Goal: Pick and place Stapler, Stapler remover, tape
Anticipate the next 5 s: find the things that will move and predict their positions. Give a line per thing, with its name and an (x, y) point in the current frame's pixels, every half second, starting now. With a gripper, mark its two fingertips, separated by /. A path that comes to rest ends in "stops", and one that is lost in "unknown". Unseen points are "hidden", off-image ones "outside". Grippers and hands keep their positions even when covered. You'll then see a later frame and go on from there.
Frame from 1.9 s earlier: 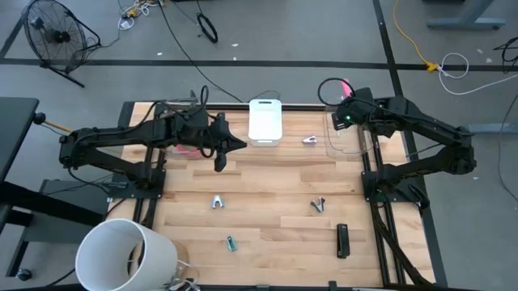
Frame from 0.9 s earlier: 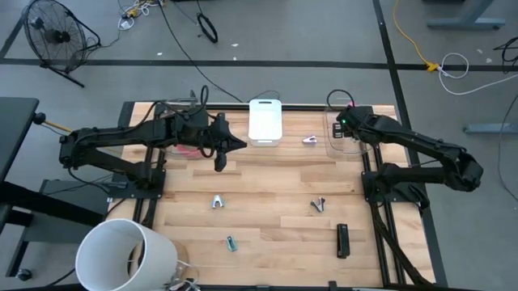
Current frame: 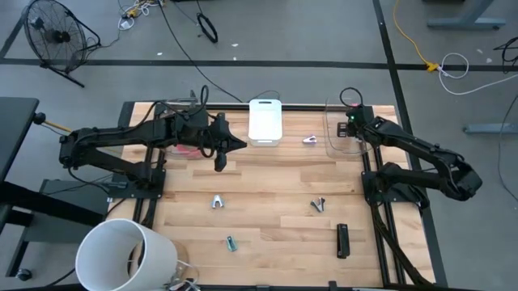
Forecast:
robot's left gripper: (247, 145)/(247, 145) (247, 145)/(247, 145) (247, 145)/(247, 145) (247, 145)/(247, 145) (247, 144)/(247, 144) (247, 144)/(247, 145) (246, 144)/(247, 145) (246, 144)/(247, 145) (246, 144)/(247, 145) (247, 146)/(247, 147) (239, 176)/(238, 178)
robot's right gripper: (352, 127)/(359, 127) (351, 127)/(359, 127) (350, 129)/(361, 130) (347, 122)/(358, 121) (342, 119)/(351, 118) (337, 122)/(343, 119) (330, 147)/(331, 141) (328, 151)/(326, 144) (331, 155)/(326, 147) (327, 162)/(323, 153) (319, 167)/(316, 158)

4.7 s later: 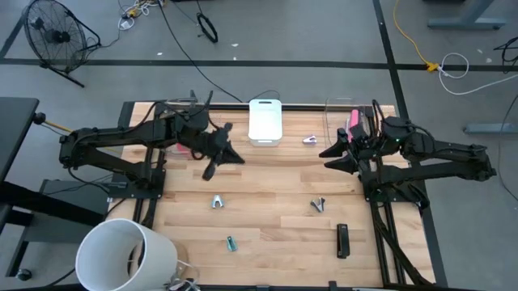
robot's left gripper: (245, 162)/(244, 163) (234, 185)/(229, 191) (229, 187)/(217, 201) (219, 199)/(203, 206) (217, 201)/(201, 207) (219, 204)/(204, 210) (219, 204)/(204, 209) (217, 202)/(203, 206) (216, 206)/(207, 209) (219, 209)/(210, 211) (218, 209)/(212, 210)

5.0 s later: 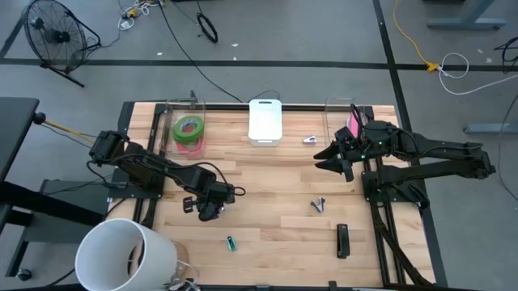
light blue staple remover: (219, 204) (220, 204) (220, 204) (220, 205) (221, 204) (227, 200) (237, 183) (247, 160) (253, 134) (257, 125) (260, 126)
robot's left gripper: (218, 209)/(212, 210) (217, 208)/(212, 209) (217, 206)/(212, 207) (215, 206)/(213, 206) (214, 206)/(214, 206) (221, 204)/(221, 204) (231, 192)/(231, 192) (244, 163)/(244, 163) (250, 137)/(250, 137) (255, 127)/(255, 127) (258, 128)/(258, 128)

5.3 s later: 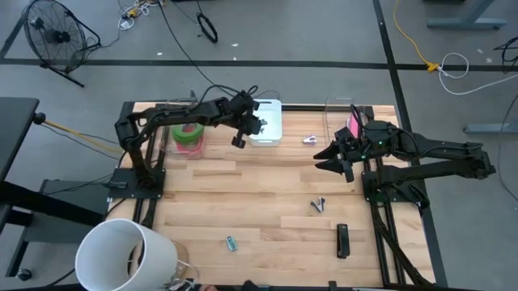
light blue staple remover: (261, 125) (261, 125) (265, 137) stops
robot's left gripper: (259, 128)/(259, 128) (259, 129)/(259, 129) (262, 126)/(261, 129) (263, 126)/(262, 130) (267, 129)/(266, 139) (272, 148)/(269, 163) (270, 169)/(264, 184) (268, 174)/(262, 189) stops
robot's right gripper: (315, 165)/(314, 158) (315, 165)/(314, 157) (315, 165)/(314, 157) (315, 165)/(314, 157) (316, 167)/(315, 160) (318, 171)/(317, 163) (318, 172)/(317, 163) (320, 176)/(318, 166) (330, 193)/(327, 183) (326, 199)/(328, 191) (325, 196)/(331, 190)

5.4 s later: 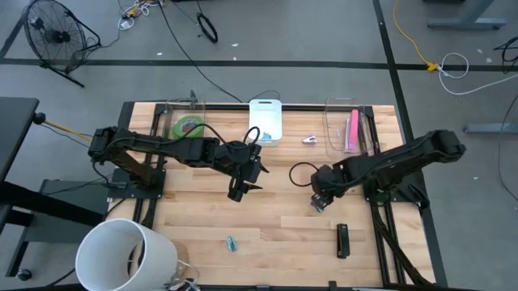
dark grey staple remover: (318, 205) hidden hidden hidden hidden hidden (300, 183) (293, 161) (286, 139) (284, 112) (278, 109)
robot's left gripper: (268, 172)/(262, 187) (268, 172)/(262, 187) (268, 172)/(262, 187) (268, 172)/(262, 187) (268, 172)/(262, 187) (267, 169)/(263, 183) (256, 157)/(256, 159) (242, 146)/(242, 146) (238, 137)/(238, 138) stops
robot's right gripper: (324, 199)/(331, 193) (321, 204)/(328, 199) (320, 203)/(324, 200) (320, 202)/(320, 202) (317, 202)/(317, 202) (314, 193)/(314, 193) (305, 178)/(305, 178) (295, 156)/(295, 156) (290, 136)/(290, 136) (292, 108)/(292, 108) (283, 103)/(283, 103)

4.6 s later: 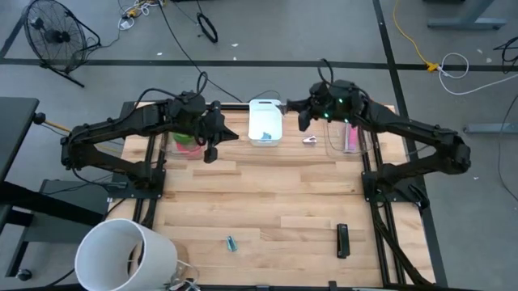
dark grey staple remover: (282, 107) (277, 110) (273, 111) (272, 108) (272, 109) (271, 113) (262, 114) (257, 116) stops
robot's left gripper: (238, 138)/(238, 138) (238, 138)/(238, 138) (238, 138)/(238, 138) (238, 137)/(238, 137) (239, 137)/(239, 137) (239, 137)/(239, 137) (239, 137)/(239, 137) (239, 137)/(239, 137) (239, 137)/(239, 137) (239, 138)/(239, 138) (240, 151)/(240, 151)
robot's right gripper: (290, 104)/(290, 104) (282, 105)/(282, 105) (278, 110)/(278, 110) (278, 104)/(278, 104) (276, 104)/(276, 104) (275, 110)/(275, 110) (275, 110)/(277, 108) (271, 113)/(278, 106) (280, 114)/(286, 106) (288, 130)/(294, 120) (291, 142)/(295, 132)

